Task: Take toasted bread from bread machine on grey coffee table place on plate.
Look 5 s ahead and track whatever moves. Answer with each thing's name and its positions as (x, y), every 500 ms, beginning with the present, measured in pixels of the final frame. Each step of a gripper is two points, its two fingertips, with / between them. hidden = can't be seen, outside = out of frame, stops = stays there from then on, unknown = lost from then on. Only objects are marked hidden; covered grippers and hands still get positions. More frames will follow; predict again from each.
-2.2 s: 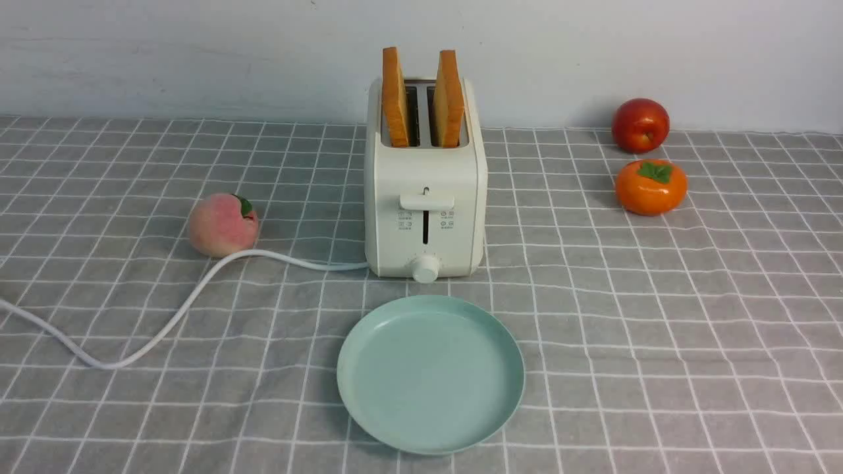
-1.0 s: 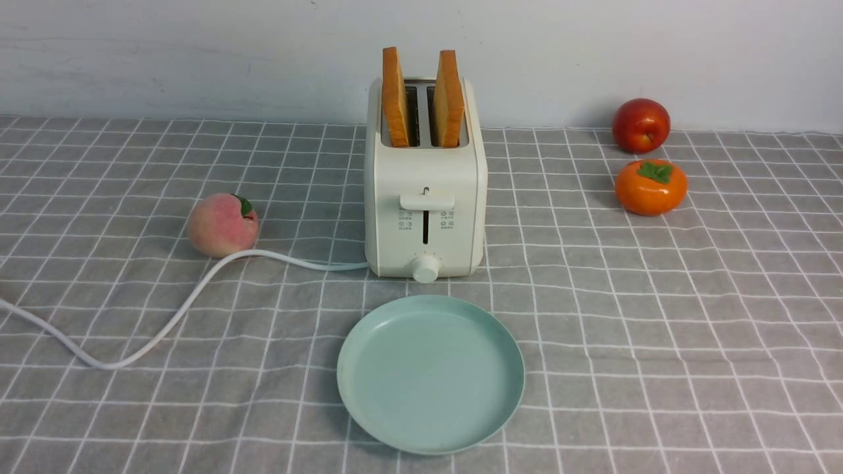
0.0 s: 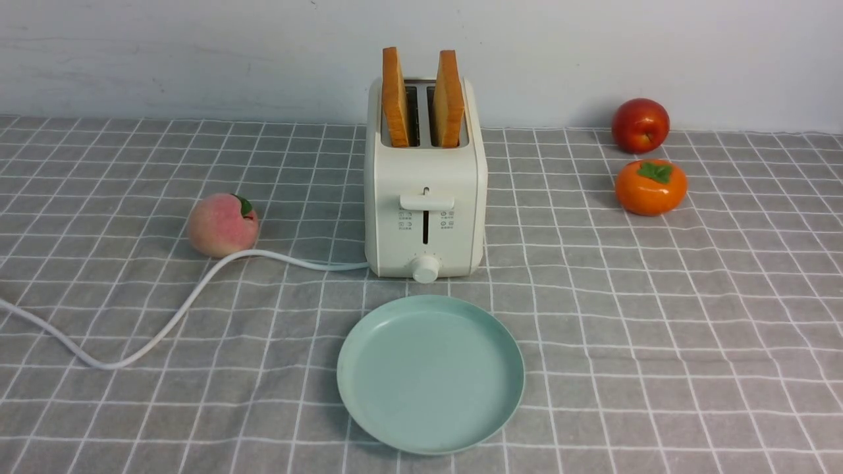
toasted bread slice: (394, 111) (394, 111) (394, 111) (394, 111) (394, 111) (394, 111) (394, 111) (378, 99) (417, 235) (442, 347) (430, 369)
robot's left gripper: outside outside outside outside (210, 193)/(210, 193) (364, 63)/(379, 59) (387, 103)/(411, 94) outside (405, 267)/(412, 266) (417, 314)/(431, 308) (328, 305)/(366, 310)

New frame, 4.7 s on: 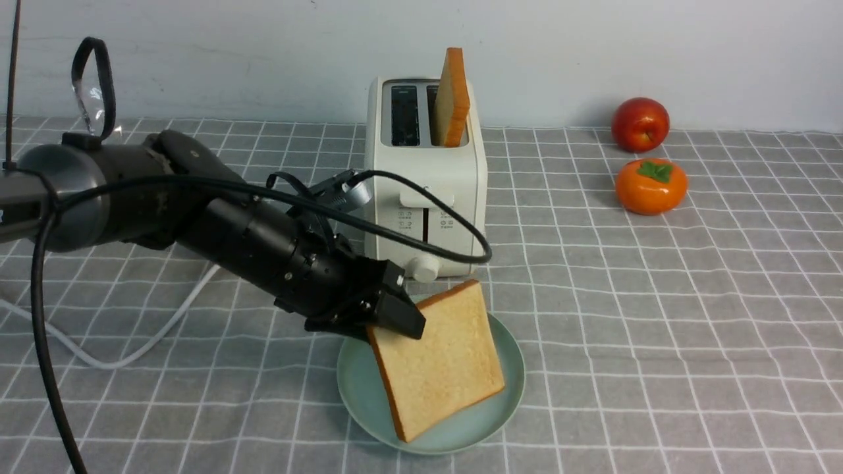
toasted bread slice: (437, 359) (425, 375) stops
toasted bread slice: (452, 109) (452, 109) (452, 109) (449, 109) (447, 108) (465, 65) (537, 69) (508, 228) (436, 341) (450, 366) (453, 369)
robot's left gripper: (387, 333)/(421, 328) (308, 270)/(325, 272) (195, 310)/(195, 310) (82, 438)/(82, 438) outside (46, 469)/(46, 469) (39, 472)/(39, 472) (37, 454)/(37, 454) (37, 454)/(37, 454) (37, 454)/(37, 454) (37, 427)/(37, 427)
robot's right gripper: outside outside (590, 116)/(602, 114) (461, 75)/(510, 72) (441, 87)/(490, 90) (465, 68)/(473, 68) outside (519, 229)/(526, 230) (457, 303)/(471, 311) (600, 252)/(641, 250) outside

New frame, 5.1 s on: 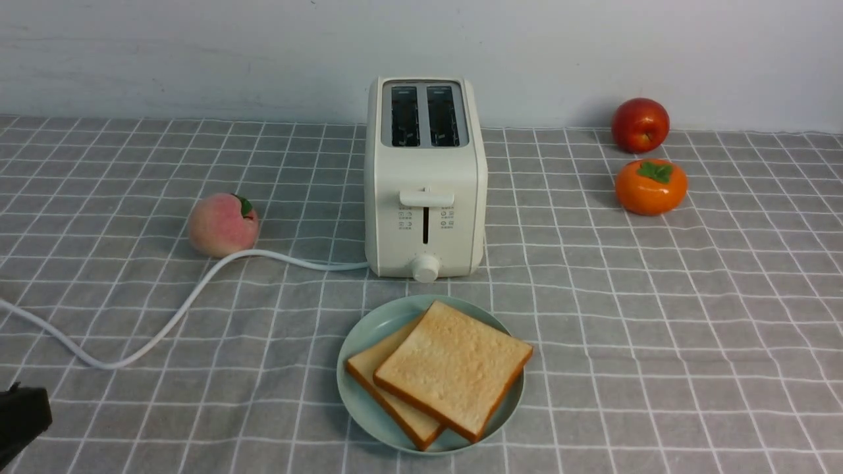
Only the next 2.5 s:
robot's left gripper: (36, 407)/(36, 407) (32, 370)/(33, 370) (25, 379)/(27, 379) outside outside outside

